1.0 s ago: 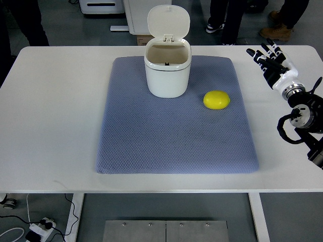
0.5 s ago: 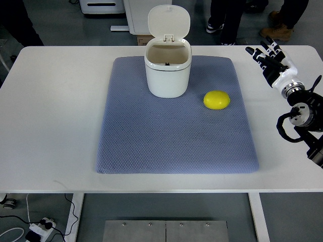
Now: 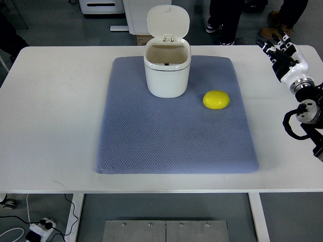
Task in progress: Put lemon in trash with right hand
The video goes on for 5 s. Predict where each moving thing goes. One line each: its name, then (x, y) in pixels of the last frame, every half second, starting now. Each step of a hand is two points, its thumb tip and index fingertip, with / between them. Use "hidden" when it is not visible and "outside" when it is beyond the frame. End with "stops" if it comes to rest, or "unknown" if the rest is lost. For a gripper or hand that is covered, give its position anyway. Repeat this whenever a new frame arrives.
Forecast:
yellow lemon: (217, 100) (217, 100) (217, 100) (217, 100) (217, 100) (217, 100) (217, 98) (218, 97) (221, 94) (266, 66) (259, 46)
black and white robot hand: (256, 41)/(273, 34) (246, 45)/(263, 37) (239, 68)/(253, 35) (236, 100)/(233, 60) (219, 113)/(211, 72) (216, 118)/(205, 78) (216, 115)/(205, 82) (216, 111)/(206, 85) (218, 105)/(210, 87) (261, 78)/(254, 58) (253, 59)/(248, 36)

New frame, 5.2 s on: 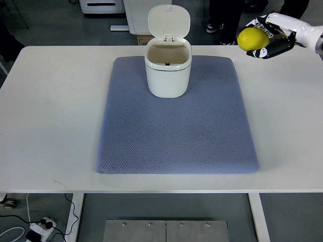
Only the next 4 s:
yellow lemon: (253, 39) (198, 40) (177, 42) hidden hidden hidden hidden hidden hidden
black and white robot hand: (247, 53)/(243, 28) (194, 53)/(187, 30) (174, 55)/(167, 33) (168, 64)/(159, 29) (180, 71)/(166, 26) (223, 69)/(213, 23) (248, 56)/(252, 25) (249, 39)/(271, 31) (245, 52)/(265, 51)

